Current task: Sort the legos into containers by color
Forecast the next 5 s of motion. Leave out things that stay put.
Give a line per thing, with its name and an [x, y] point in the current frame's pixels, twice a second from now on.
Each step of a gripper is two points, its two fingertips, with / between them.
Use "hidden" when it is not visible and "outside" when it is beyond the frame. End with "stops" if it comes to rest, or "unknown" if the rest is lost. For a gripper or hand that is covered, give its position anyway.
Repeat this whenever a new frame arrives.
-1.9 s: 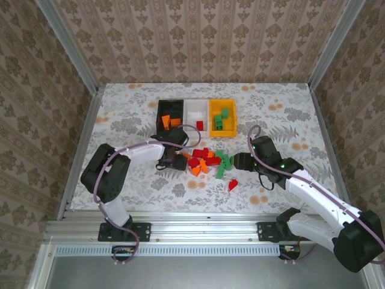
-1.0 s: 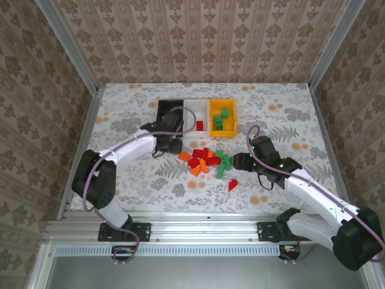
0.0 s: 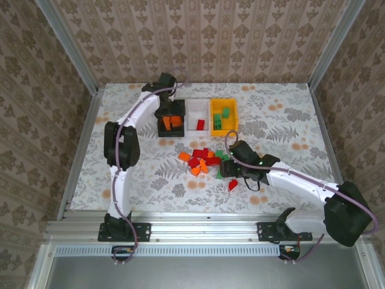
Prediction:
orange lego brick: [176, 119] [175, 119] [175, 120] [175, 120] [175, 120] [175, 120] [175, 123] [174, 127] stops
red sloped lego piece: [233, 185] hidden hidden hidden hidden hidden hidden [193, 126] stops
robot's left gripper: [166, 115]/[181, 114] [161, 121]/[178, 119] [159, 147]/[176, 145] [159, 147]/[176, 145] [156, 153]/[176, 151] [153, 155]/[172, 152] [152, 157]/[171, 153] [153, 159]/[172, 155] [165, 160]/[183, 156] [170, 161]/[188, 158] [170, 160]/[188, 157]
robot's right gripper: [224, 169]/[238, 168] [229, 179]/[244, 183] [228, 182]/[240, 186] [229, 182]/[234, 184] [227, 136]/[231, 137] [212, 121]/[216, 121] [194, 122]/[200, 121] [195, 121]/[203, 120] [226, 153]/[235, 153] [219, 170]/[231, 171] [216, 173]/[226, 175]

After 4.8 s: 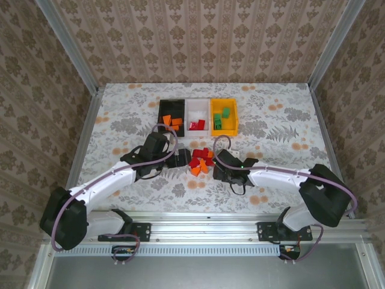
long red lego brick: [213, 161] hidden hidden [216, 169] stops
robot's left gripper: [170, 160]/[189, 157] [169, 160]/[188, 157] [169, 160]/[187, 157] [179, 158]/[195, 153] [181, 157]/[196, 151] [180, 157]/[195, 151] [181, 157]/[196, 151] [184, 158]/[199, 152] stops
robot's right gripper: [218, 172]/[229, 174] [217, 173]/[227, 175] [217, 173]/[223, 173] [228, 137]/[234, 137] [220, 118]/[225, 118] [218, 116]/[227, 116] [228, 131]/[236, 130] [224, 160]/[231, 157] [225, 160]/[232, 157] [224, 161]/[233, 157] [227, 162]/[232, 160]

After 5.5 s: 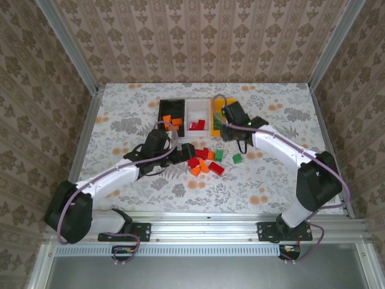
orange lego brick: hidden [184, 157] [184, 157] [184, 157] [184, 157] hidden hidden hidden hidden hidden [176, 119]
robot's left gripper: [178, 158]/[194, 152] [164, 158]/[180, 151] [165, 163]/[181, 154] [174, 164]/[186, 148] [180, 165]/[188, 150] [182, 165]/[188, 153] [181, 164]/[185, 156] [169, 158]/[173, 152] [163, 112]/[169, 109] [166, 120]/[174, 118] [163, 118]/[176, 115]
robot's right gripper: [226, 132]/[230, 131] [222, 115]/[227, 115] [222, 116]/[231, 115] [229, 138]/[238, 137] [237, 139]/[248, 138] [238, 144]/[248, 143] [236, 146]/[247, 145] [235, 148]/[245, 147] [235, 151]/[245, 150] [236, 151]/[247, 150] [233, 155]/[246, 154]

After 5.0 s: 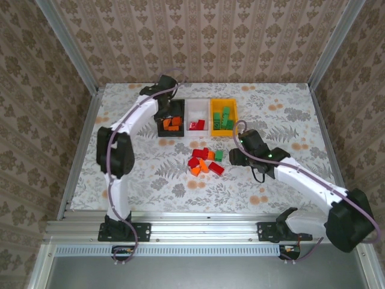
robot's left gripper: [163, 118]/[176, 115] [163, 148]/[180, 143] [164, 151]/[182, 145] [165, 156]/[183, 149] [165, 159]/[182, 151] [166, 160]/[183, 152] [168, 161]/[185, 153] [170, 161]/[187, 154] [170, 160]/[187, 153] [170, 160]/[187, 153] [174, 162]/[192, 156]
robot's right gripper: [233, 155]/[246, 154] [231, 159]/[245, 157] [232, 159]/[241, 157] [234, 151]/[240, 151] [224, 112]/[230, 112] [223, 112]/[231, 111] [215, 133]/[228, 131] [214, 154]/[227, 153] [221, 158]/[229, 158] [223, 154]/[230, 153] [224, 128]/[230, 128]

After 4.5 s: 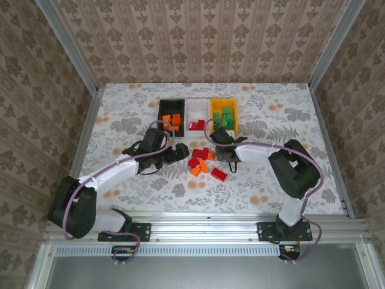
small orange lego brick: [196, 172] [196, 172] [196, 172] [196, 172] hidden hidden hidden hidden hidden [167, 119] hidden
robot's left gripper: [170, 160]/[187, 153] [174, 162]/[192, 156] [177, 164]/[195, 160] [186, 168]/[203, 170] [186, 172]/[200, 177] [189, 171]/[199, 175] [192, 171]/[200, 174] [194, 171]/[200, 174] [173, 118]/[179, 119] [167, 116]/[174, 116] [163, 114]/[180, 114]
robot's right gripper: [223, 154]/[230, 154] [224, 130]/[230, 129] [222, 116]/[230, 115] [224, 110]/[235, 110] [235, 136]/[247, 136] [240, 151]/[252, 152] [241, 153]/[253, 153] [241, 153]/[253, 153] [238, 157]/[249, 158] [235, 159]/[246, 160] [233, 161]/[244, 162]

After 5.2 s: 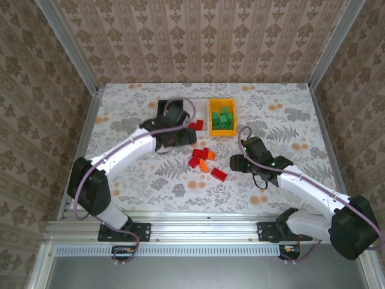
curved orange lego piece: [203, 166] [203, 166] hidden hidden hidden hidden [174, 119] stops
robot's left gripper: [175, 141]/[191, 138] [194, 173]/[206, 167] [203, 169]/[209, 165] [203, 168]/[207, 167] [177, 125]/[181, 123] [171, 117]/[175, 116] [166, 114]/[179, 112] [162, 150]/[182, 148] [160, 159]/[179, 153] [161, 158]/[179, 153] [160, 163]/[178, 155]
robot's right gripper: [233, 161]/[244, 161] [240, 162]/[252, 163] [241, 164]/[252, 164] [240, 164]/[251, 164] [239, 164]/[250, 165] [239, 165]/[250, 165] [237, 167]/[248, 167] [216, 178]/[229, 173] [213, 176]/[225, 169] [217, 172]/[223, 169] [199, 136]/[205, 134]

